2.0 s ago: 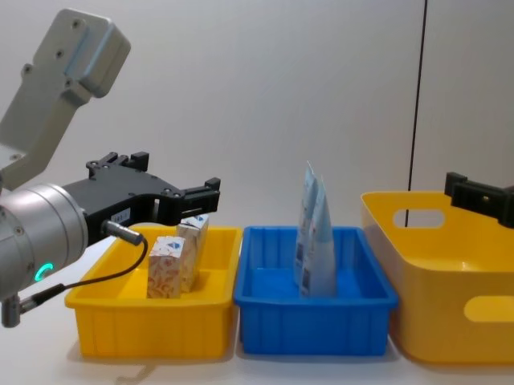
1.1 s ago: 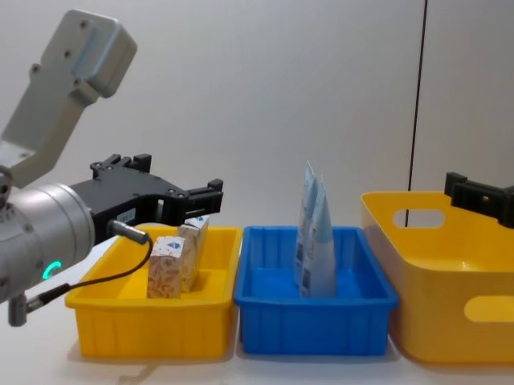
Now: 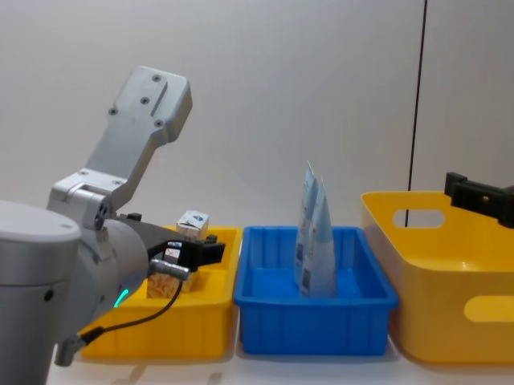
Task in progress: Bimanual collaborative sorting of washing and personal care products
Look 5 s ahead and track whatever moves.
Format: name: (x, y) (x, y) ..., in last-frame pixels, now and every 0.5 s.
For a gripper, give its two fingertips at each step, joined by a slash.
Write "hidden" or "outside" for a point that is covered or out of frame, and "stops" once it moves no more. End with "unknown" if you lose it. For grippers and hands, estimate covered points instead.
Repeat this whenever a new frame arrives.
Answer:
white box with red floral pattern: (165, 274) (165, 274) (165, 274) (165, 274) (165, 274) (165, 274) (165, 274) (165, 275) (164, 276) (156, 261) (158, 218)
left gripper: (135, 221)/(213, 242) (137, 225)/(212, 246) (136, 232)/(208, 253) (134, 239)/(205, 258) (135, 246)/(203, 265) (136, 249)/(203, 268) (136, 252)/(201, 270) (141, 256)/(195, 271) (149, 262)/(185, 270) (144, 246)/(177, 253) (147, 201)/(178, 210)

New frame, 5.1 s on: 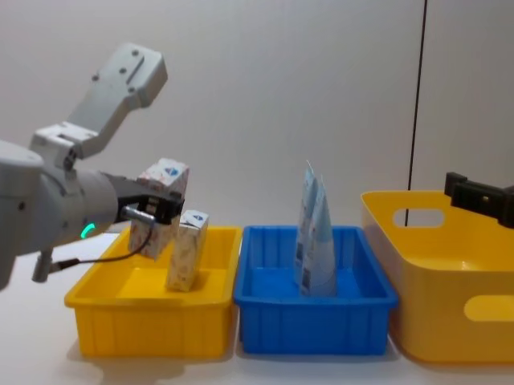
white box with red floral pattern: (159, 209) (191, 189) (222, 170) (254, 160) (284, 190) (308, 217) (303, 233) (302, 236) stops
left gripper: (148, 191)/(178, 200) (177, 167)/(207, 179) (206, 144)/(235, 159) (235, 130)/(263, 149) (265, 155)/(290, 178) (288, 178)/(310, 205) (282, 192)/(303, 222) (281, 195)/(301, 226) stops
right gripper: (451, 184)/(512, 171) (451, 184)/(512, 171) (451, 184)/(512, 171) (451, 184)/(512, 171) (451, 184)/(512, 171) (451, 184)/(512, 171) (451, 184)/(512, 171) (451, 184)/(512, 171) (451, 184)/(512, 171) (436, 175)/(507, 162) (412, 165)/(471, 146)

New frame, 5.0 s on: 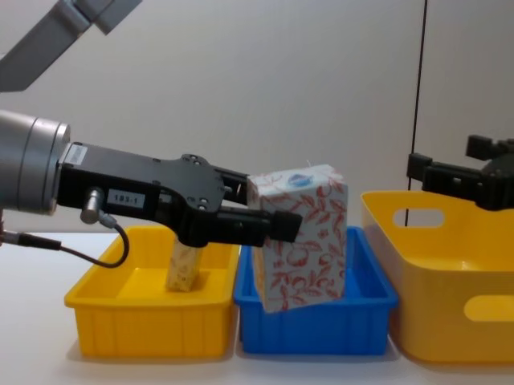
right gripper: (412, 165)/(471, 146) (398, 174)/(440, 149) (397, 190)/(421, 160) (402, 208)/(407, 174) (407, 226)/(394, 188) (387, 241)/(372, 197) (370, 265)/(354, 214) (351, 272)/(338, 216) (332, 278)/(322, 218) (311, 284)/(304, 222) (292, 288)/(288, 231)

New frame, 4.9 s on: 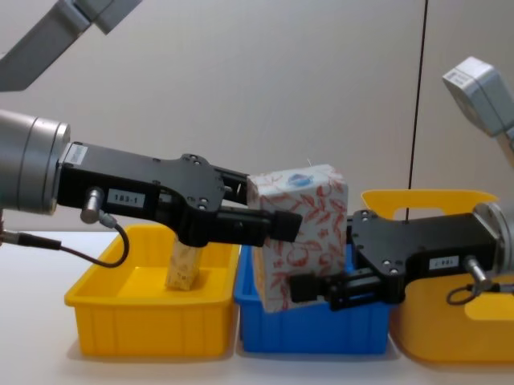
white box with red floral pattern: (299, 237) (299, 238) (300, 230) (328, 220) (368, 204) (408, 185) (441, 169) (472, 160) (488, 153) (474, 147) (445, 143)
left gripper: (278, 196)/(297, 227) (278, 196)/(296, 226) (275, 190)/(301, 237) stops
right gripper: (294, 289)/(289, 226) (286, 286)/(284, 249) (286, 278)/(285, 242) (312, 267)/(314, 234) (350, 250)/(354, 220) (388, 228)/(397, 202) (421, 207)/(435, 185) (451, 193)/(471, 177) (470, 182)/(494, 170) (457, 174)/(483, 165) (430, 171)/(457, 162)

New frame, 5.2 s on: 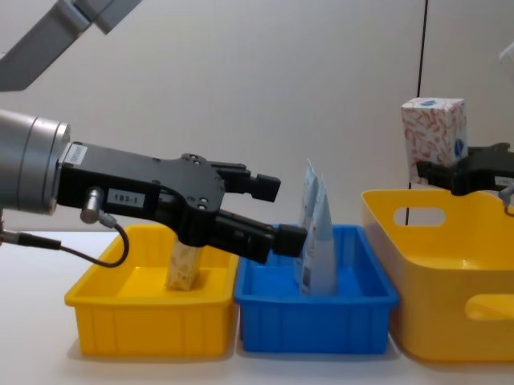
white box with red floral pattern: (435, 143) (437, 157) (439, 170) (446, 174) (470, 231) (490, 287) (493, 300) stops
right gripper: (421, 169)/(447, 161) (423, 182)/(449, 174) (427, 194)/(453, 186) (433, 198)/(459, 190) (431, 191)/(468, 178) (419, 173)/(466, 155) (400, 153)/(449, 135) (371, 156)/(423, 138) (346, 174)/(402, 154) (334, 188)/(391, 168) (325, 200)/(381, 181)

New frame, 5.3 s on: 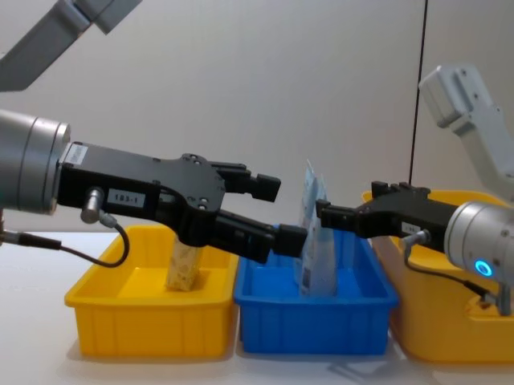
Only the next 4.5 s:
light blue and white tube: (319, 243) (319, 243) (319, 243) (319, 243) (317, 243) (309, 242) (307, 231) (316, 182) (349, 118) (381, 92)
right gripper: (320, 208)/(375, 189) (312, 208)/(365, 190) (301, 215)/(352, 197) (297, 218)/(343, 201) (306, 214)/(331, 205) (313, 207)/(320, 205) (315, 194)/(321, 192) (329, 142)/(335, 140) (368, 75)/(374, 73) (405, 48)/(411, 47)

